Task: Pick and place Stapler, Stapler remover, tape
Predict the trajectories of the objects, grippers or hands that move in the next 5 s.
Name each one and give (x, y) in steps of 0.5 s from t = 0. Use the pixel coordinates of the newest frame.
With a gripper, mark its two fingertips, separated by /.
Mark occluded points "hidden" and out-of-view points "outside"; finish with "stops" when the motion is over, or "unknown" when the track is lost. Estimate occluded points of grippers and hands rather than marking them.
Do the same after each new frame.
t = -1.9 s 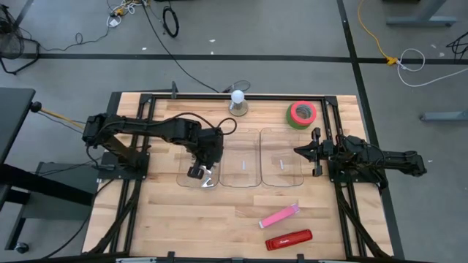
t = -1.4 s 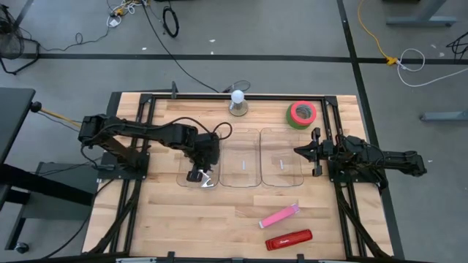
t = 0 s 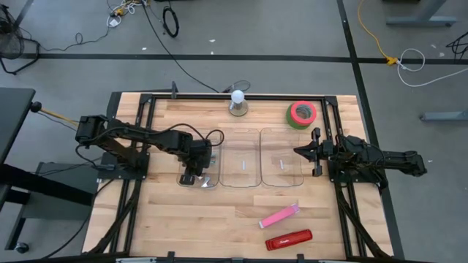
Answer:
robot's left gripper: (201, 171)/(200, 175) (203, 167)/(201, 172) (203, 168)/(202, 169) (200, 163)/(200, 163) (193, 166)/(193, 166) (187, 163)/(187, 163) (186, 161)/(186, 161) (184, 159)/(184, 159) stops

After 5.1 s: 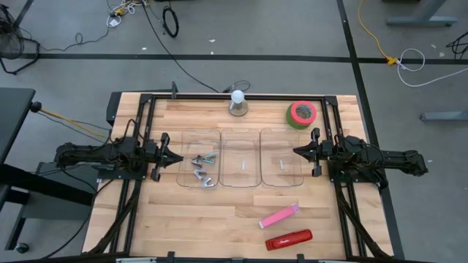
robot's right gripper: (293, 151)/(293, 150) (293, 151)/(293, 150) (293, 151)/(293, 150) (294, 150)/(294, 149) (300, 144)/(300, 143) (312, 130)/(312, 129) (316, 121)/(316, 120) (321, 112)/(321, 110) (314, 112)/(314, 111) (310, 112)/(310, 111) (311, 108)/(311, 107)

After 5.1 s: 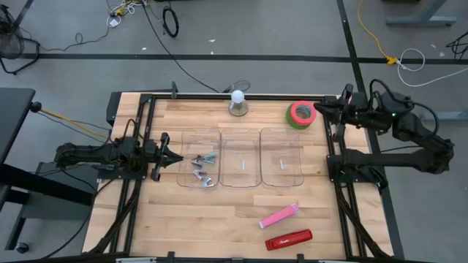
robot's right gripper: (312, 106)/(312, 105) (312, 98)/(312, 97) (309, 94)/(310, 93) (300, 96)/(300, 96) (295, 100)/(296, 99) (290, 111)/(296, 107) (287, 117)/(295, 112) (292, 116)/(300, 111) (291, 120)/(299, 114) stops

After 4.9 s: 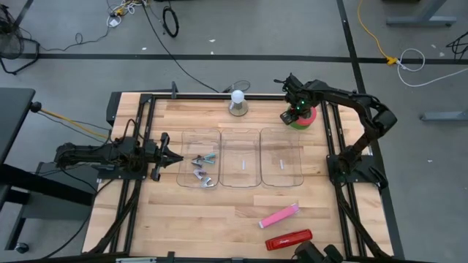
red tape roll: (303, 113) (303, 113) (305, 109) (304, 103) (293, 99) (277, 108) (263, 117) (248, 122) (237, 131) (239, 140) (241, 152)
robot's right gripper: (292, 118)/(296, 115) (293, 118)/(296, 116) (293, 118)/(297, 116) (294, 107)/(297, 105) (285, 107)/(287, 103) (277, 120)/(276, 116) (266, 131)/(265, 127) (251, 135)/(249, 130) (242, 143)/(241, 139) (246, 154)/(244, 150) (248, 163)/(245, 159)

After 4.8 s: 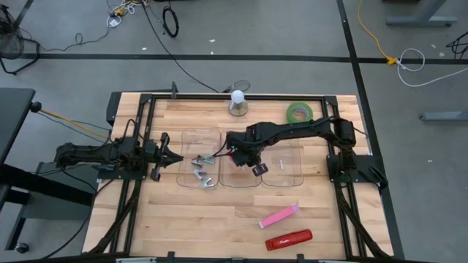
robot's right gripper: (247, 163)/(245, 159) (247, 164)/(245, 159) (247, 166)/(243, 157) (246, 161)/(242, 150) (248, 142)/(246, 131) (253, 125)/(255, 115) (258, 118)/(262, 109) (264, 102)/(268, 95) (275, 88)/(277, 86) (284, 80)/(284, 80) (296, 79)/(296, 79)

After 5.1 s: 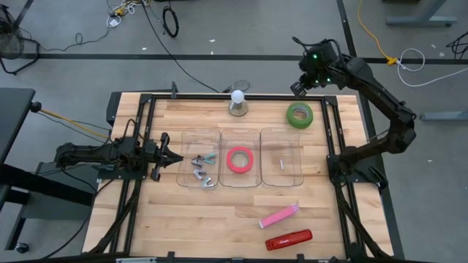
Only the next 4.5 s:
robot's right gripper: (299, 80)/(299, 80) (312, 81)/(312, 81) (305, 87)/(305, 87) (301, 91)/(301, 91) (304, 109)/(304, 109) (300, 107)/(300, 107) (304, 107)/(304, 107) (304, 113)/(309, 112) (301, 113)/(310, 110) (302, 121)/(312, 119)

